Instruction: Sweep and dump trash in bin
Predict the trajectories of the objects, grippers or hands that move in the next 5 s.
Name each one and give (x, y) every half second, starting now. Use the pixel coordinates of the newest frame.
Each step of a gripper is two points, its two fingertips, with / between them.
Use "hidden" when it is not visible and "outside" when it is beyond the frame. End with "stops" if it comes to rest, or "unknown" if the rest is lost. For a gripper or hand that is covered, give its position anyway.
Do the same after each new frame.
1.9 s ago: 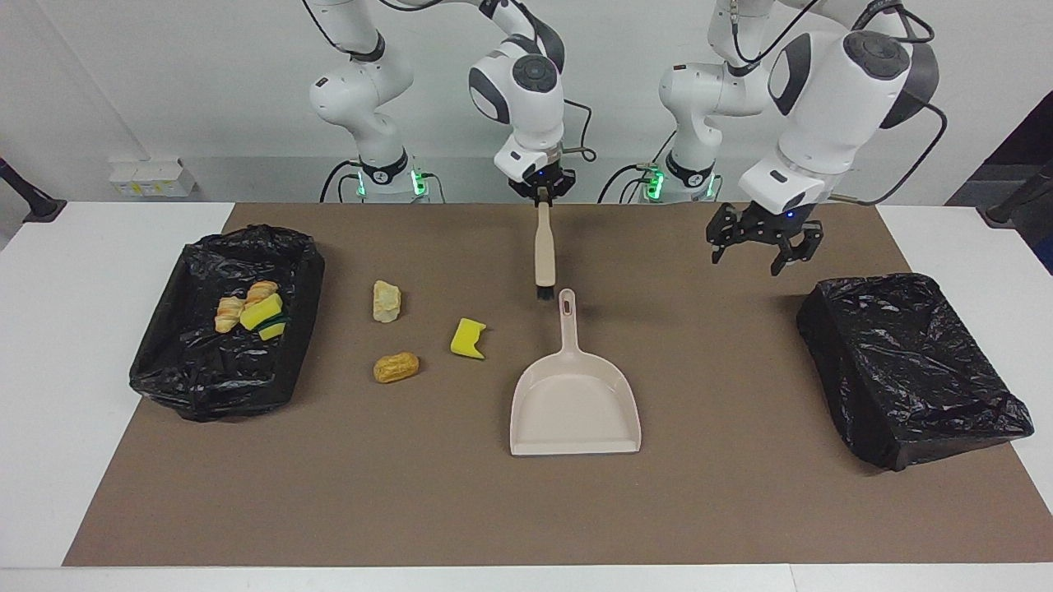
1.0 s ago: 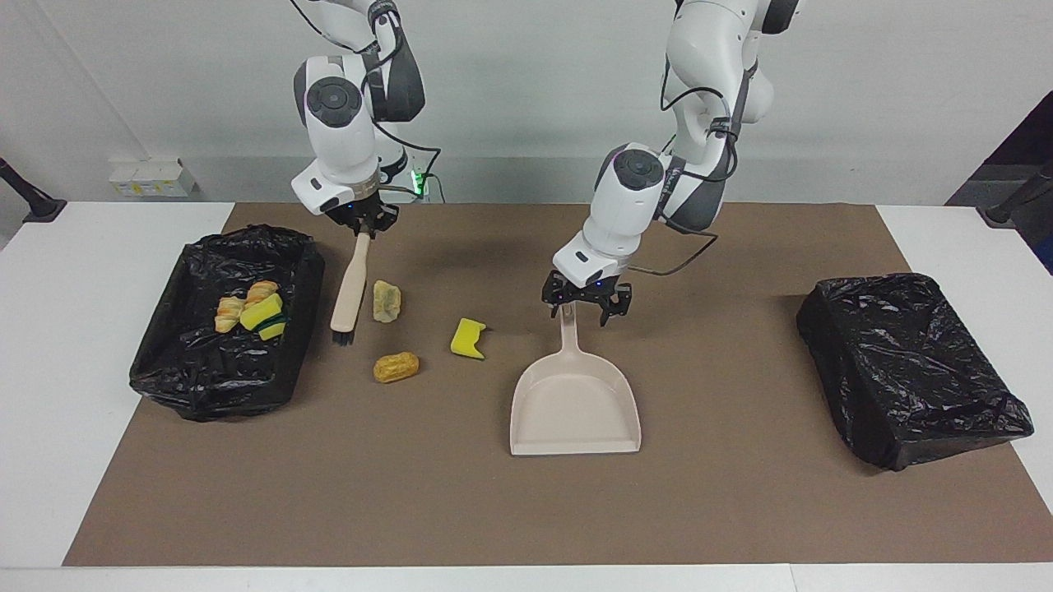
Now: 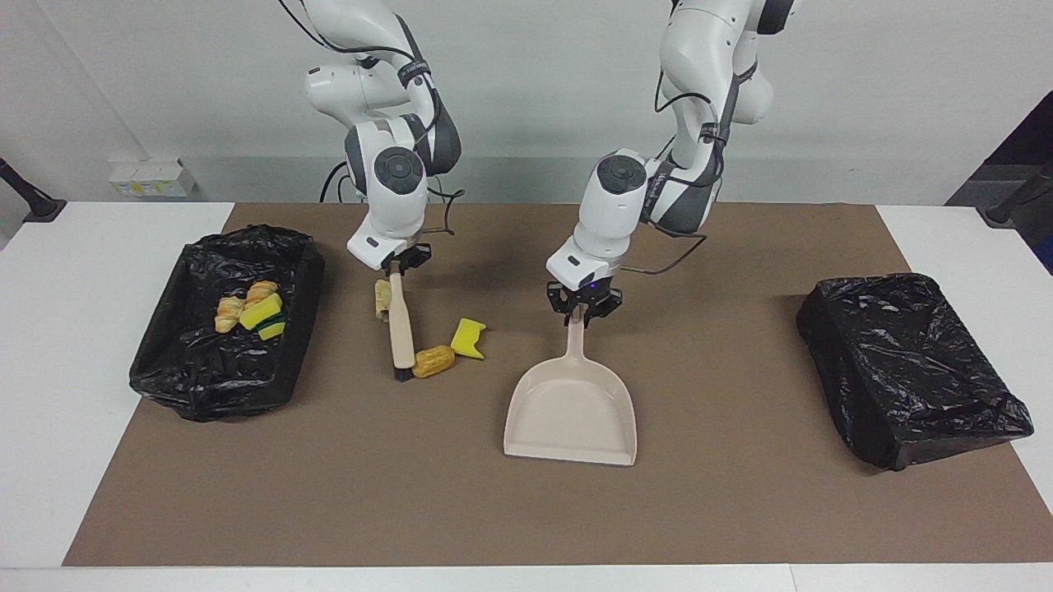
beige hand brush: (400, 324) (390, 302) (372, 287) (368, 288) (426, 298) (495, 294) (520, 281) (455, 287) (417, 327) (457, 328) (512, 305)
beige dustpan: (571, 403) (604, 376) (615, 349) (589, 329) (565, 327) (561, 335) (557, 339) stops
yellow sponge piece: (467, 339) (476, 334) (482, 331) (482, 331) (494, 335) (522, 346) (541, 353) (546, 356) (546, 358) (552, 360) (567, 363)
golden-brown bread roll: (433, 362) (445, 359) (452, 357) (452, 357) (455, 358) (461, 360) (461, 360) (461, 360) (461, 360) (489, 353) (539, 340)
pale bread chunk: (387, 301) (390, 301) (391, 301) (398, 305) (446, 312) (515, 314) (538, 314) (532, 318) (525, 321) (532, 320) (549, 316)
robot's left gripper: (569, 325)/(586, 327) (655, 301)/(671, 308) (680, 284)/(689, 298) (640, 288)/(646, 301) (642, 293)/(647, 306) (635, 307)/(640, 320) stops
robot's right gripper: (391, 274)/(403, 273) (398, 256)/(410, 256) (368, 229)/(380, 231) (398, 251)/(409, 253) (466, 253)/(477, 253) (511, 246)/(521, 246) (540, 233)/(551, 232) (437, 233)/(449, 231) (376, 290)/(388, 287) (443, 280)/(455, 276) (493, 258)/(504, 254)

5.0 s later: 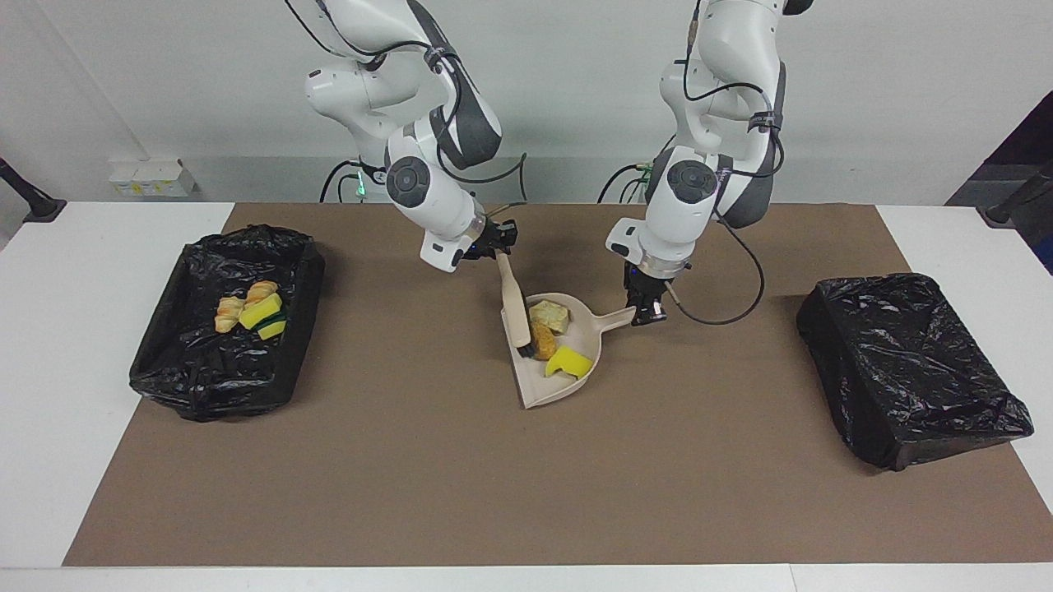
beige hand brush: (515, 304) (513, 290) (428, 266) (395, 258) (451, 258) (521, 264) (548, 262) stops
beige dustpan: (555, 344) (551, 344) (558, 342) (605, 328) (690, 320) (786, 303) (849, 294) (890, 302) (936, 309) (974, 323) (983, 332)
yellow sponge piece: (568, 363) (561, 365) (571, 367) (616, 353) (704, 347) (800, 331) (861, 319) (905, 326) (949, 334) (967, 348) (936, 380)
golden-brown bread roll: (541, 339) (536, 342) (544, 340) (590, 324) (674, 315) (769, 300) (829, 290) (868, 298) (906, 306) (913, 325) (896, 352)
pale bread chunk: (550, 316) (548, 316) (553, 313) (597, 296) (680, 288) (775, 274) (836, 265) (878, 272) (919, 279) (929, 295) (903, 319)
robot's left gripper: (631, 313)/(637, 326) (626, 314)/(632, 327) (636, 316)/(642, 330) (686, 302)/(692, 316) (778, 296)/(786, 311) (883, 284)/(891, 299) (954, 269)/(963, 284) (1007, 275)/(1017, 291) outside outside outside
robot's right gripper: (495, 257)/(506, 253) (495, 243)/(506, 238) (427, 213)/(439, 211) (381, 203)/(394, 202) (463, 203)/(476, 203) (521, 218)/(533, 218) (545, 214)/(556, 213) (539, 218)/(550, 217) (533, 223)/(552, 222) (522, 228)/(562, 223) (457, 256)/(503, 257)

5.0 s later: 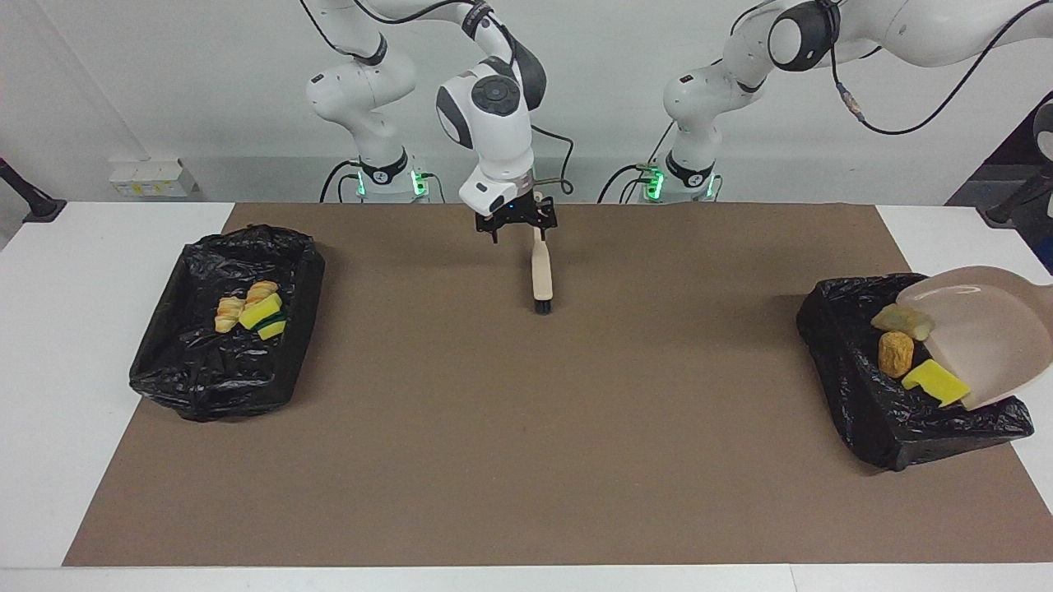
beige dustpan: (984, 332) (983, 315) (903, 319) (814, 341) (735, 365) (682, 385) (565, 408) (553, 409) stops
yellow sponge piece: (935, 381) (935, 408) stops
golden-brown bread roll: (895, 354) (874, 349) (874, 349) hidden (874, 349) stops
robot's left gripper: outside outside (979, 250)/(996, 265) (884, 273)/(899, 287) (777, 292)/(793, 302) (655, 315)/(673, 319) (564, 325)/(580, 328) (547, 327)/(568, 329) (572, 312)/(619, 310) (681, 312)/(731, 312) (767, 272)/(822, 277)
robot's right gripper: (453, 256)/(499, 258) (349, 249)/(403, 251) (264, 197)/(325, 202) (239, 195)/(299, 201) (239, 194)/(297, 201) (250, 196)/(306, 201) stops

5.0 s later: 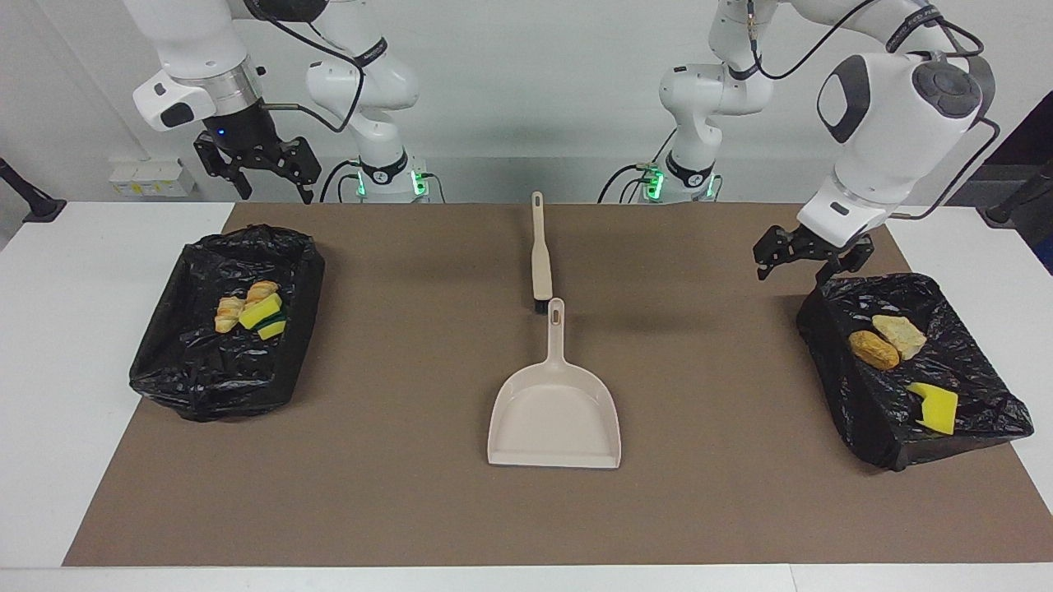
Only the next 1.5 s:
robot's left gripper: (766, 277)/(820, 281) (790, 221)/(847, 226) (793, 210)/(851, 215) (793, 210)/(851, 215)

